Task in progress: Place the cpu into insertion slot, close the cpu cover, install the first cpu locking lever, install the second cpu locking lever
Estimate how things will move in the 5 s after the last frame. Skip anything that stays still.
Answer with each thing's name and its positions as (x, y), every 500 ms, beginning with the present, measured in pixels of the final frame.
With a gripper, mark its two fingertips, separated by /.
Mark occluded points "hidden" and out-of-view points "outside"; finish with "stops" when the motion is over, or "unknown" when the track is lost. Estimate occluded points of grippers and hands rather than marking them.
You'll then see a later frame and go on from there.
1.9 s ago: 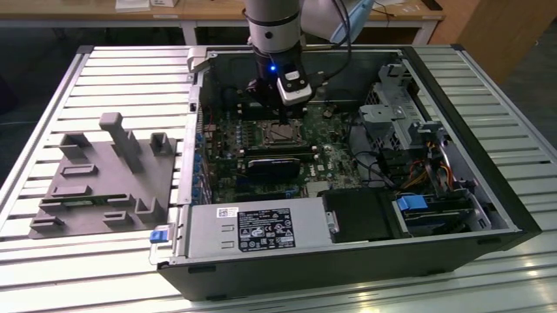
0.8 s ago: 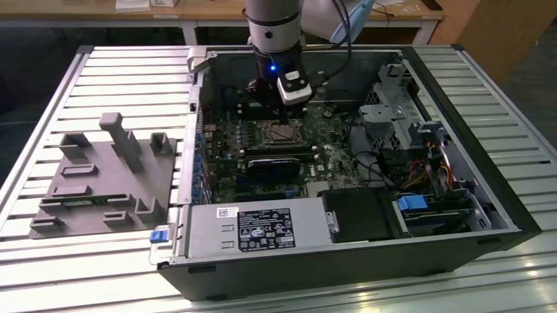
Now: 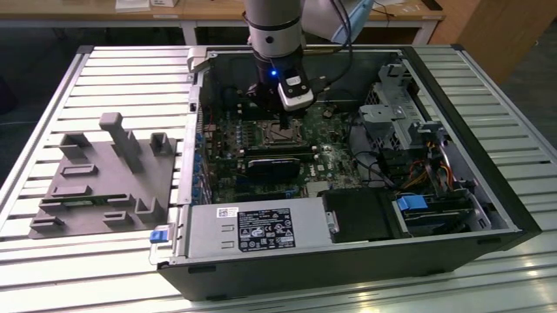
gripper: (287, 127)/(286, 127) (287, 131)/(287, 131) (288, 134)/(288, 134) (288, 135)/(288, 135) (283, 136)/(283, 136) (282, 136)/(282, 136) (281, 136)/(281, 136) stops

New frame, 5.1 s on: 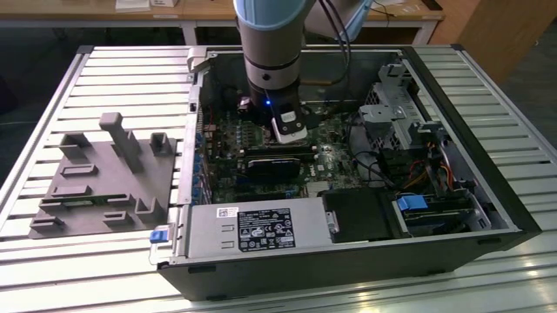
gripper: (277, 136)/(277, 135) (277, 139)/(277, 139) (275, 140)/(275, 140) (272, 141)/(272, 141) (272, 143)/(272, 143) (270, 143)/(270, 143) (268, 144)/(268, 144) (267, 144)/(267, 144) stops

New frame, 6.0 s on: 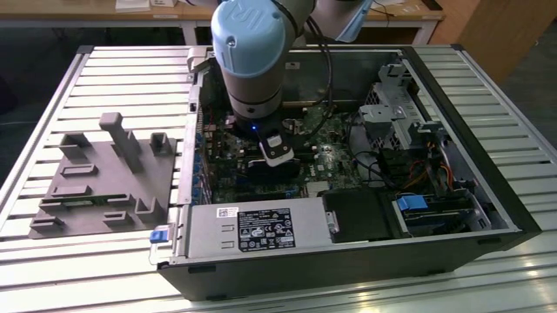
gripper: (263, 145)/(263, 145) (263, 146)/(263, 146) (263, 145)/(263, 145) (263, 143)/(263, 143) (263, 140)/(263, 140) (263, 138)/(263, 138) (264, 140)/(264, 140) (269, 140)/(269, 140) (279, 140)/(279, 140) (285, 139)/(285, 139) (286, 138)/(285, 138)

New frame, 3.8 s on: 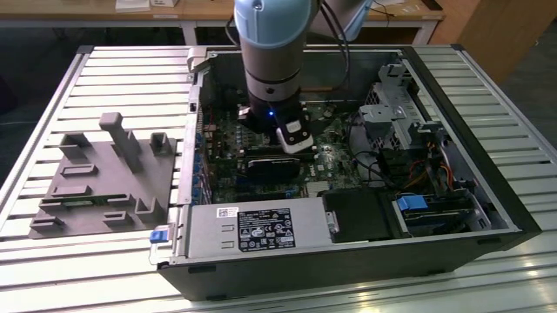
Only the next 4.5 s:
gripper: (275, 140)/(275, 140) (284, 140)/(284, 140) (286, 139)/(286, 139) (285, 137)/(285, 137) (286, 134)/(285, 134) (286, 131)/(286, 131) (286, 128)/(286, 128) (286, 126)/(286, 126) stops

